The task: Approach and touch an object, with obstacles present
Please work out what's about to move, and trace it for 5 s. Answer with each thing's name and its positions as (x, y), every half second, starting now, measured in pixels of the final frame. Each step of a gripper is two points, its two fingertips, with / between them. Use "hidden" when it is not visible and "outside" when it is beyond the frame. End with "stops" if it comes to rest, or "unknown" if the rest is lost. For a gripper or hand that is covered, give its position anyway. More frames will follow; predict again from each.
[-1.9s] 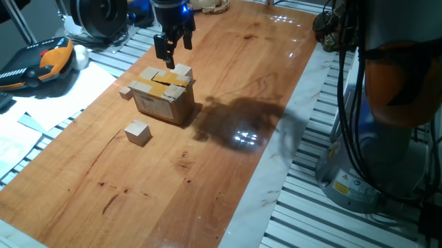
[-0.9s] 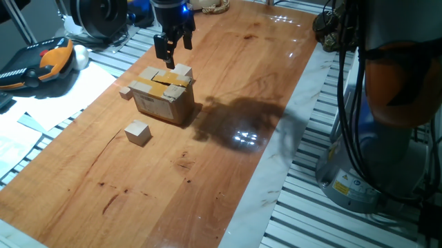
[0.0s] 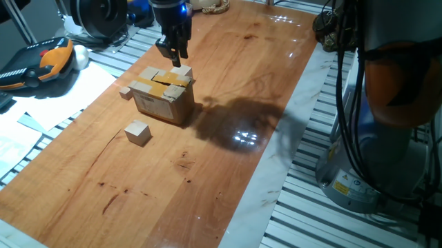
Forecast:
gripper: (177, 64)/(183, 57) (180, 60)/(180, 60) (178, 60)/(178, 60) (171, 62)/(171, 62) (161, 65)/(161, 65) (156, 67)/(156, 67) (151, 72)/(151, 72) stops

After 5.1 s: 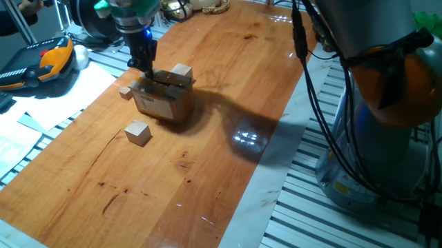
gripper: (149, 75)/(149, 75) (149, 75)/(149, 75) (147, 73)/(147, 73) (138, 69)/(138, 69) (133, 70)/(133, 70) (128, 72)/(128, 72) (126, 76)/(126, 76) (128, 82)/(128, 82) (128, 86)/(128, 86) (130, 90)/(130, 90) (130, 92)/(130, 92)

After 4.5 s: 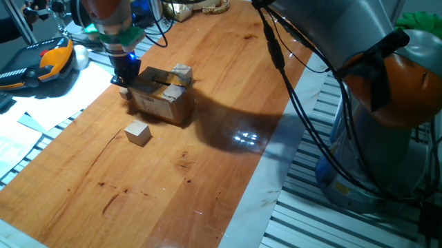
gripper: (130, 90)/(130, 90) (130, 92)/(130, 92) (131, 93)/(131, 93) (130, 94)/(130, 94) (130, 94)/(130, 94) (127, 90)/(127, 90) (130, 90)/(130, 90) (130, 80)/(130, 80) (131, 68)/(131, 68) (133, 57)/(133, 57) (136, 49)/(136, 49)

